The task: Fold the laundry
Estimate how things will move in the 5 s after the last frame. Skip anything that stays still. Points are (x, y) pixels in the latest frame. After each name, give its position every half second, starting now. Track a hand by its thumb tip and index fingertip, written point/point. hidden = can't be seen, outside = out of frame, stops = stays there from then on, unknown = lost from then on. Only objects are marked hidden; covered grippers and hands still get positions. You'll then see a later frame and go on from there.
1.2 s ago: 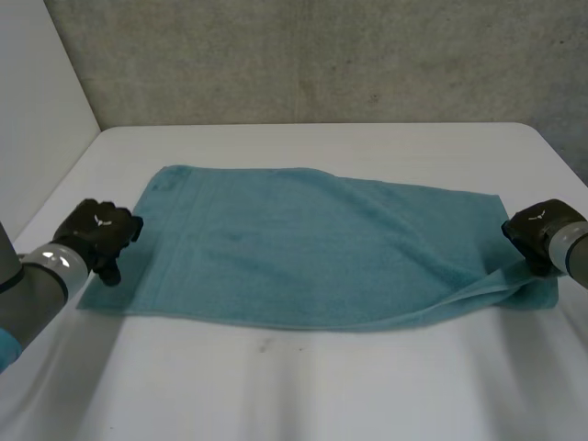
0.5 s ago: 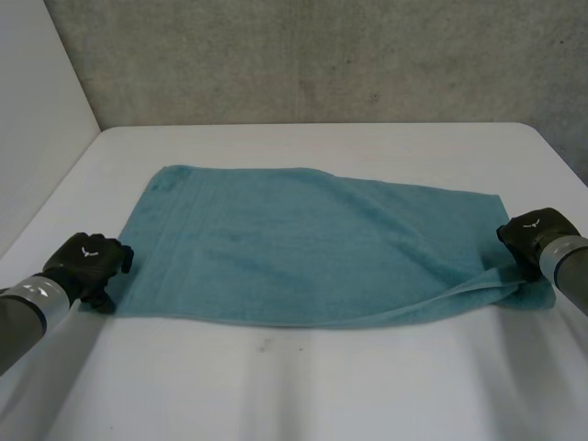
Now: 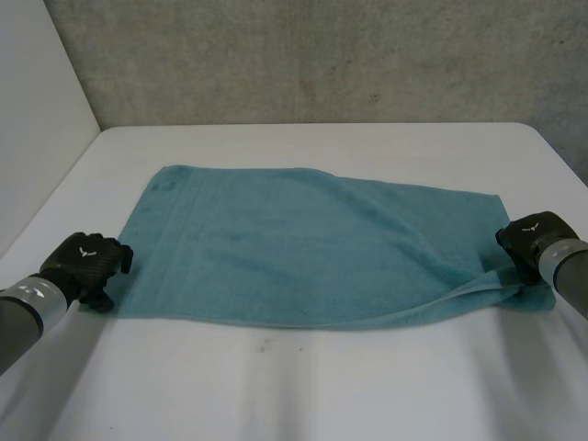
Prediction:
teal towel: (310, 250) (310, 250) (313, 247) (317, 247) (317, 256) (319, 245) (322, 233) (323, 226) (323, 226) (324, 229) (326, 236)
left robot hand: (107, 307)/(125, 271) (109, 315)/(128, 273) (108, 299)/(122, 265) (92, 287)/(103, 267) (62, 305)/(77, 283) (95, 262)/(111, 221) (128, 218)/(146, 159) (149, 204)/(165, 132) (152, 235)/(160, 158) (153, 254)/(158, 174) (153, 255)/(159, 175)
right robot hand: (530, 281)/(514, 263) (530, 282)/(514, 264) (529, 285)/(514, 266) (543, 291)/(525, 271) (576, 304)/(554, 284) (552, 251)/(537, 210) (528, 197)/(521, 137) (516, 187)/(511, 122) (521, 241)/(512, 196) (492, 258)/(476, 223) (409, 218)/(385, 181)

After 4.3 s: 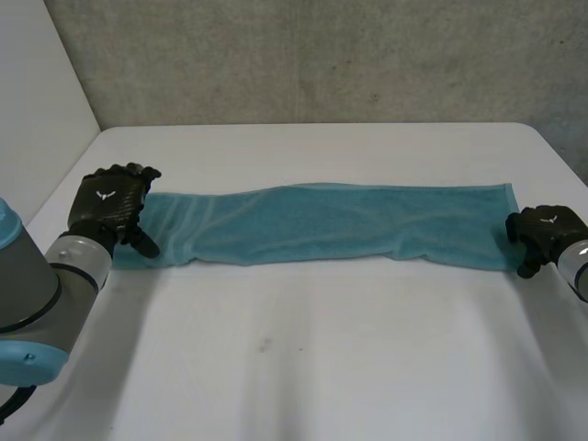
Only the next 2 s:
teal towel: (323, 226) (325, 233) (328, 240) (323, 242) (316, 242)
left robot hand: (153, 254)/(158, 174) (153, 254)/(158, 174) (153, 255)/(159, 175) (185, 254)/(197, 175) (225, 251)/(244, 175)
right robot hand: (525, 274)/(513, 240) (442, 234)/(422, 198) (360, 194)/(331, 156) (375, 226)/(352, 189) (414, 277)/(401, 241)

